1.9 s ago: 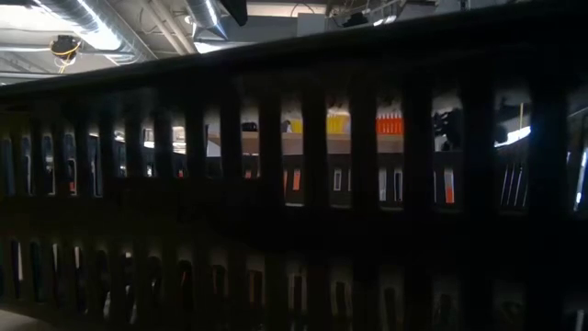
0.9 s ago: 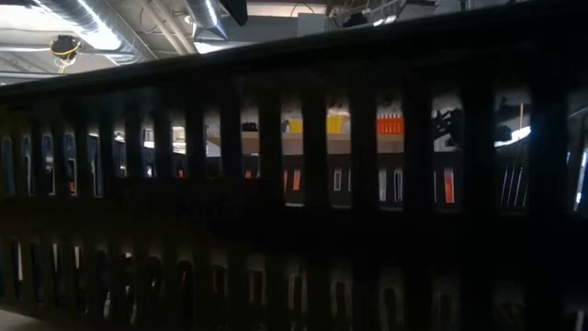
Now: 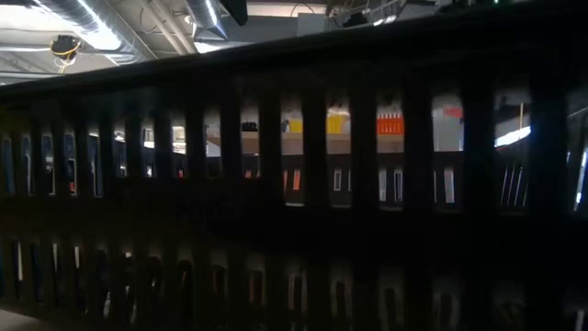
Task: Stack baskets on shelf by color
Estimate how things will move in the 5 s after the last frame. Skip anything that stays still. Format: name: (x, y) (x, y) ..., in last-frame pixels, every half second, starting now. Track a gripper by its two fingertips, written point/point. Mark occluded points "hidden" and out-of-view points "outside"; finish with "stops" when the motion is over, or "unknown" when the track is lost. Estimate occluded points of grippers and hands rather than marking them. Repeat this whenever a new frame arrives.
orange slotted basket: (450, 97) (429, 105) (408, 112) (391, 118) (391, 120) stops
left gripper: (242, 26)/(245, 22) (242, 26)/(246, 22) (242, 26)/(246, 22) (242, 26)/(245, 22) (236, 27)/(241, 24) (231, 28)/(237, 25) (215, 33)/(223, 30) (165, 62)/(178, 60) (149, 130)/(173, 127) (138, 154)/(165, 151) (133, 154)/(161, 151)
right gripper: (451, 93)/(457, 93) (432, 100)/(437, 100) (412, 107)/(418, 107) (396, 106)/(402, 106) (392, 76)/(399, 76) (388, 47)/(397, 46) (387, 21)/(396, 20) (393, 15)/(399, 12) (393, 14)/(399, 12) (393, 12)/(399, 9) (393, 6)/(398, 4)

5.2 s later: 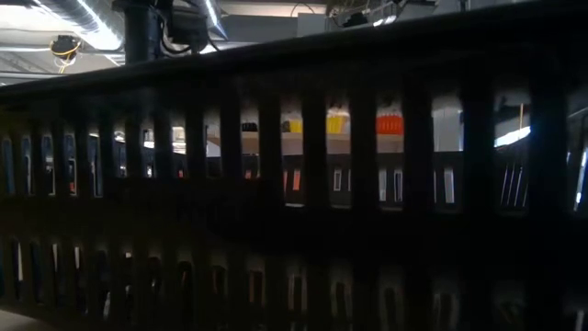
yellow slotted basket: hidden hidden hidden hidden hidden (137, 176) (164, 111) (229, 38) (299, 39) (314, 95) (316, 112)
left gripper: (131, 154)/(159, 152) (126, 159)/(152, 156) (124, 173)/(149, 170) (124, 183)/(148, 180) (130, 190)/(138, 188) (130, 175)/(135, 173) (153, 114)/(158, 112) (217, 43)/(222, 40) (287, 46)/(292, 42) (302, 98)/(307, 96) (305, 114)/(310, 111)

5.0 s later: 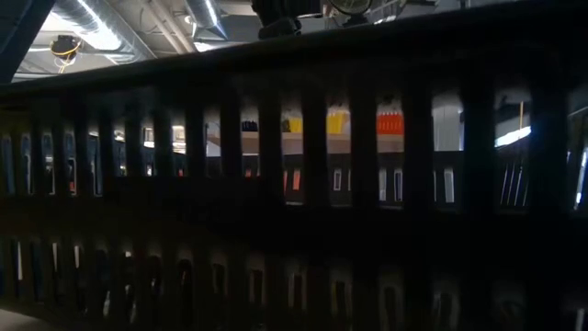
small black slotted basket: hidden hidden hidden hidden hidden hidden hidden hidden hidden (516, 131) (437, 20)
left gripper: (305, 114)/(310, 111) (300, 119)/(313, 116) (284, 60)/(291, 57) (250, 24)/(255, 20) (224, 18)/(229, 14) (219, 19)/(223, 16) (219, 19)/(223, 16) (219, 19)/(223, 16) (219, 19)/(224, 16) (220, 19)/(224, 16) (227, 17)/(231, 14)
right gripper: outside outside outside (441, 12)/(453, 11) (469, 21)/(483, 20) (492, 78)/(513, 76) (507, 131)/(531, 127) (524, 169)/(544, 165) (527, 151)/(540, 148) (530, 132)/(536, 131) (457, 20)/(462, 17)

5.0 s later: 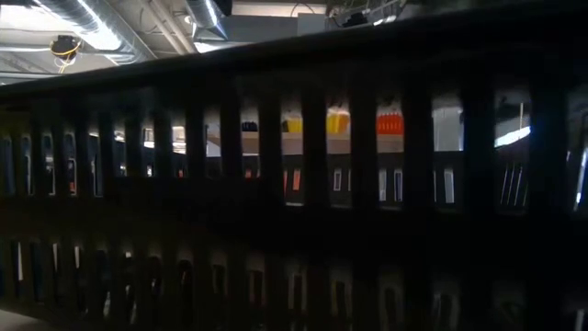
small black slotted basket: (437, 20) (318, 14) (312, 29) (306, 45) (284, 82) (269, 114) (265, 124) stops
left gripper: (227, 17)/(231, 14) (229, 20)/(233, 17) outside outside outside outside outside outside (154, 22)/(161, 18) outside outside
right gripper: (457, 20)/(462, 17) (342, 9)/(347, 6) (331, 27)/(336, 24) (320, 45)/(326, 42) (298, 82)/(304, 80) (284, 113)/(290, 111) (287, 99)/(295, 98) (298, 61)/(306, 62) (309, 23)/(318, 25) (313, 39)/(332, 40) (312, 90)/(347, 90)

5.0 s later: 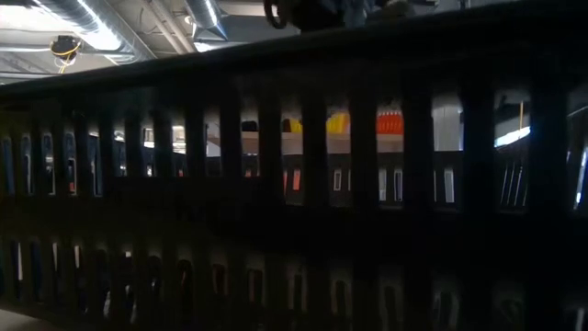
orange slotted basket: (261, 186) (261, 186) (261, 186) (261, 186) (260, 183) (255, 165) (262, 128) (297, 87) (333, 46) (364, 24) (378, 76)
right gripper: (312, 90)/(347, 90) (305, 152)/(338, 152) (281, 165)/(318, 165) (274, 172)/(308, 175) (277, 172)/(292, 175) (282, 154)/(289, 157) (304, 121)/(310, 123) (328, 80)/(335, 81) (353, 39)/(360, 38) (376, 17)/(382, 15) (390, 69)/(395, 68)

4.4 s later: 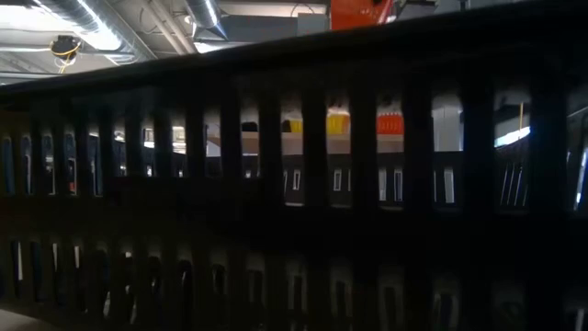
orange slotted basket: (361, 14) (375, 66) (389, 118) stops
left gripper: outside outside (225, 5)/(230, 2) (225, 5)/(230, 2) (225, 5)/(230, 2) (225, 5)/(230, 2) (224, 5)/(229, 2) (194, 12)/(200, 8) (102, 10)/(109, 7) (54, 61)/(65, 57) (28, 119)/(42, 115)
right gripper: (373, 6)/(379, 5) (387, 58)/(393, 57) (401, 110)/(406, 110) (401, 113)/(408, 113) (399, 112)/(410, 112) (395, 109)/(413, 109) (392, 97)/(413, 97) (401, 32)/(421, 29) outside outside outside

